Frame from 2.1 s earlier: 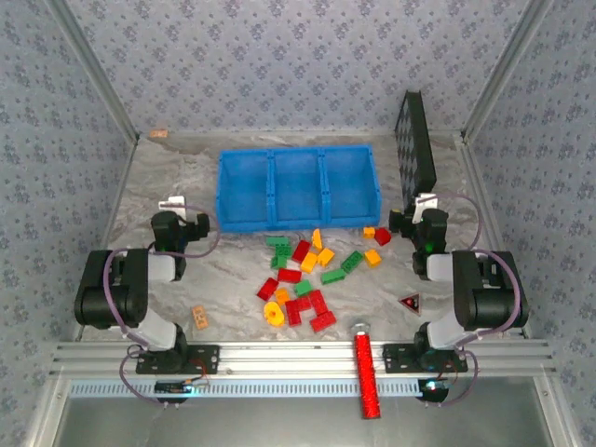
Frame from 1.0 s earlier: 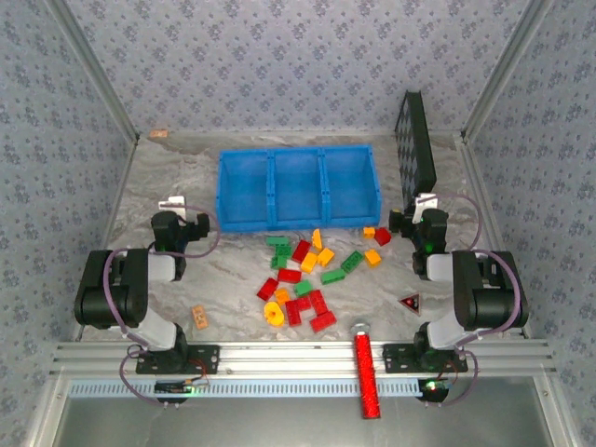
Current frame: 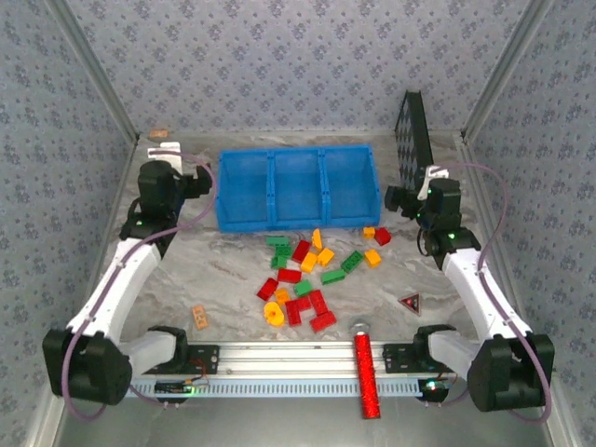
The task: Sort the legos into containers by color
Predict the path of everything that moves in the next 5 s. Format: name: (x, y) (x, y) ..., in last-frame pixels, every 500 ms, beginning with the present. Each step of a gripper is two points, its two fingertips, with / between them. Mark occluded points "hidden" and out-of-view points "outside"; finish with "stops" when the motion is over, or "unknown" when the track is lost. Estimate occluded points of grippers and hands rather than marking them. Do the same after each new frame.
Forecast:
small red square brick: (383, 236) (383, 236) (383, 236) (383, 237) (384, 238) hidden (354, 190) (353, 193) (351, 193) stops
robot's left gripper: (163, 167)/(200, 165) (175, 199)/(212, 201) (183, 217)/(218, 222) (185, 222)/(219, 227) (185, 223)/(219, 229) (193, 228)/(227, 231) (224, 250)/(258, 252) (251, 242)/(283, 241) (260, 241)/(291, 240) (264, 242)/(289, 241) (267, 242)/(287, 241)
robot's right gripper: (394, 189)/(428, 195) (379, 229)/(404, 233) (376, 234)/(397, 233) (377, 236)/(391, 235) (379, 238)/(388, 237) (363, 188)/(372, 187) (350, 187)/(358, 186) (348, 190)/(357, 189) (346, 191)/(359, 189) (354, 190)/(369, 187) (370, 243)/(386, 243)

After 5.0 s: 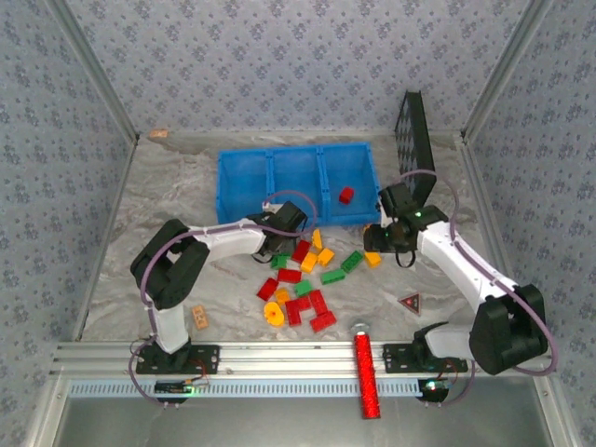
yellow square brick: (372, 258) (372, 258) (372, 258) (372, 258) (372, 258) (375, 260) hidden hidden (299, 200) (300, 207) (300, 209)
robot's left gripper: (267, 242)/(287, 241) (250, 222)/(271, 221) (228, 199)/(248, 195) (237, 201)/(256, 198) (235, 203)/(258, 199) (234, 193)/(260, 188) (228, 195)/(256, 191) (228, 259)/(255, 257) (241, 308)/(268, 303) (254, 317)/(282, 310) (255, 316)/(283, 308)
robot's right gripper: (370, 244)/(387, 244) (368, 250)/(387, 253) (367, 252)/(386, 255) (366, 253)/(385, 256) (365, 255)/(385, 257) (369, 257)/(380, 258) (366, 228)/(375, 228) (310, 181)/(318, 179) (294, 196)/(302, 193) (295, 208)/(306, 204) (297, 207)/(309, 202)

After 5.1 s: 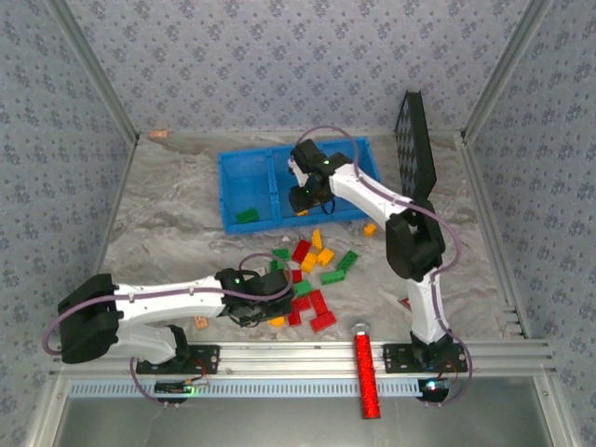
yellow ring-shaped brick: (274, 314) (273, 316) (268, 318) (270, 276) (295, 213) (311, 192) (314, 197) stops
robot's left gripper: (256, 315)/(283, 306) (259, 318)/(280, 311) (260, 320)/(273, 315) (258, 287)/(271, 281) (291, 200)/(304, 196) (305, 194)/(317, 191) (302, 204)/(319, 200) (301, 198)/(322, 193) (302, 185)/(323, 180) (261, 218)/(285, 215) (266, 281)/(291, 279)
robot's right gripper: (298, 206)/(311, 201) (315, 217)/(328, 212) (335, 242)/(351, 238) (323, 299)/(347, 290) (318, 329)/(344, 313) (315, 331)/(343, 315) (312, 332)/(340, 316) (312, 330)/(330, 319) (318, 320)/(336, 312) (356, 242)/(375, 242) (355, 184)/(373, 183)

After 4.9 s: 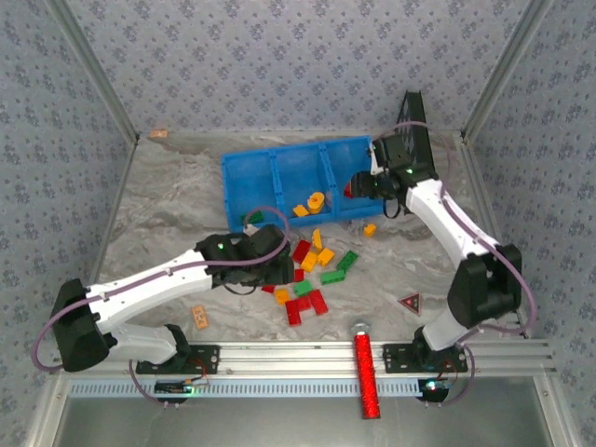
long red brick: (292, 313) (292, 313) hidden hidden hidden hidden (289, 303) hidden (358, 162) hidden hidden
robot's left gripper: (262, 274)/(287, 272) (278, 307)/(302, 305) (276, 322)/(301, 320) (277, 326)/(302, 324) (279, 324)/(298, 322) (281, 323)/(290, 323) (293, 289)/(303, 288) (331, 208)/(341, 208) (353, 180)/(361, 180) (356, 193)/(365, 192) (355, 194)/(370, 192)
robot's right gripper: (358, 187)/(376, 187) (350, 186)/(367, 185) (351, 189)/(367, 188) (348, 185)/(368, 183) (348, 184)/(373, 182) (360, 218)/(387, 218) (356, 265)/(383, 266) (346, 287)/(373, 284) (344, 299)/(370, 294) (343, 301)/(370, 296) (334, 303)/(361, 294)

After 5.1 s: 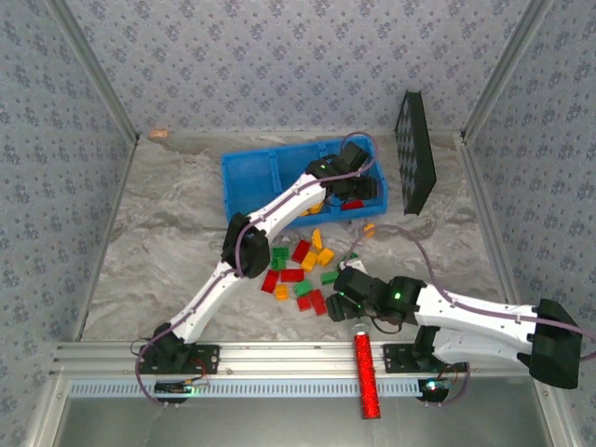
long red brick: (318, 302) hidden hidden hidden (345, 266) (367, 192) (358, 168) hidden hidden (337, 172) (337, 172)
robot's left gripper: (355, 194)/(370, 192) (356, 189)/(372, 188) (358, 173)/(374, 173) (334, 177)/(352, 178) (259, 238)/(279, 238) (269, 282)/(289, 281) (270, 296)/(290, 292) (271, 300)/(291, 296) (271, 300)/(290, 296) (271, 296)/(285, 295) (283, 275)/(294, 275)
robot's right gripper: (333, 304)/(359, 295) (315, 311)/(339, 297) (309, 315)/(330, 301) (314, 313)/(324, 306) (350, 282)/(359, 279) (364, 199)/(373, 198) (353, 178)/(362, 177) (346, 180)/(359, 178) (348, 178)/(363, 175) (362, 200)/(379, 199) (368, 252)/(385, 254)

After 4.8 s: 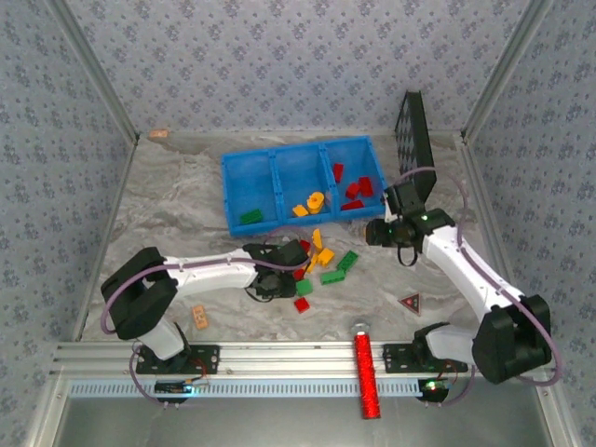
long green brick: (332, 277) (332, 277) (332, 277) (332, 277) (332, 277) (332, 277) (327, 263) (321, 250) hidden hidden hidden
robot's left gripper: (276, 291)/(287, 290) (297, 215)/(307, 213) (312, 180)/(322, 180) (303, 191)/(316, 191) (303, 192)/(317, 193) (293, 173)/(309, 172) (252, 214)/(270, 213) (221, 274)/(239, 270) (229, 305)/(247, 299) (235, 318)/(255, 312) (260, 308)/(284, 304)
robot's right gripper: (372, 235)/(388, 236) (354, 266)/(373, 274) (348, 269)/(365, 284) (335, 264)/(354, 285) (333, 269)/(349, 289) (329, 272)/(341, 286) (330, 277)/(337, 284) (315, 240)/(324, 242) (255, 189)/(263, 185) (249, 208)/(254, 202) (247, 214)/(257, 203)

